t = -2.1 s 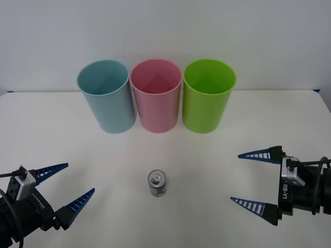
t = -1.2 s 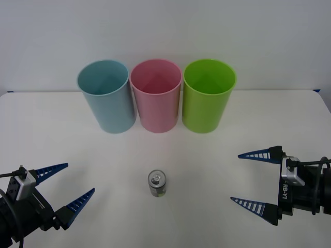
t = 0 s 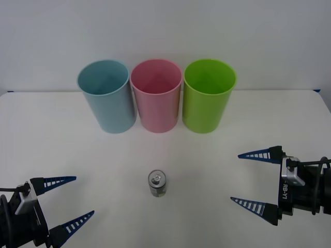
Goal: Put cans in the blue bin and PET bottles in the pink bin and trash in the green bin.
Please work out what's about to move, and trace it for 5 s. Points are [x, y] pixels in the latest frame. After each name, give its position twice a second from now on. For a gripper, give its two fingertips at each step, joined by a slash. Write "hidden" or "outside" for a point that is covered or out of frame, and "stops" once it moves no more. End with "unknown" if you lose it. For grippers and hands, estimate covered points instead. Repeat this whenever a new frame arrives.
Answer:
small black soda can: [157, 183] [157, 183] [157, 183] [157, 183] [157, 183] [157, 183] [157, 183] [158, 182] [161, 179] [169, 175] [170, 174]
robot's left gripper: [92, 212]/[76, 180] [94, 213]/[80, 181] [115, 206]/[104, 177] [131, 201]/[121, 171] [144, 198]/[133, 167] [156, 195]/[144, 166] [170, 194]/[157, 166] [177, 193]/[162, 165] [177, 179]/[172, 172] [177, 177]/[175, 174] [179, 175]/[177, 172]

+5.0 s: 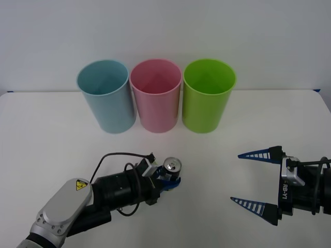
small black soda can: [170, 174] [164, 162] [148, 148] [124, 125] [107, 97] [91, 69] [85, 53] [84, 44] [83, 46] [84, 54] [88, 60]
robot's left gripper: [179, 175]/[177, 172] [175, 163]/[173, 160] [162, 148]/[161, 146] [139, 125]/[137, 123] [117, 97]/[115, 95] [106, 68]/[104, 66] [98, 49]/[95, 47] [96, 38]/[93, 37] [94, 45]/[92, 44] [93, 54]/[91, 53] [98, 60]/[95, 59]

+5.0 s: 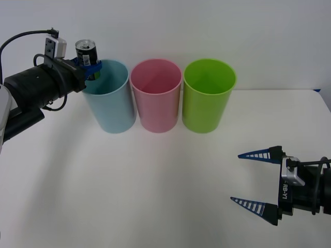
small black soda can: [88, 60] [94, 69] hidden hidden hidden hidden hidden hidden hidden hidden hidden
robot's left gripper: [98, 60]/[95, 59] [103, 63]/[96, 59] [112, 64]/[87, 51] [113, 60]/[87, 48] [108, 33]/[81, 22] [82, 19]/[55, 7] [54, 38]/[31, 23] [45, 87]/[26, 66] [51, 131]/[30, 106] [65, 164]/[41, 139] [89, 179]/[64, 154]

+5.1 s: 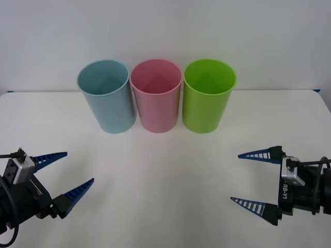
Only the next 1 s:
robot's left gripper: [91, 180]/[67, 156] [95, 188]/[72, 163] [95, 188]/[71, 163]

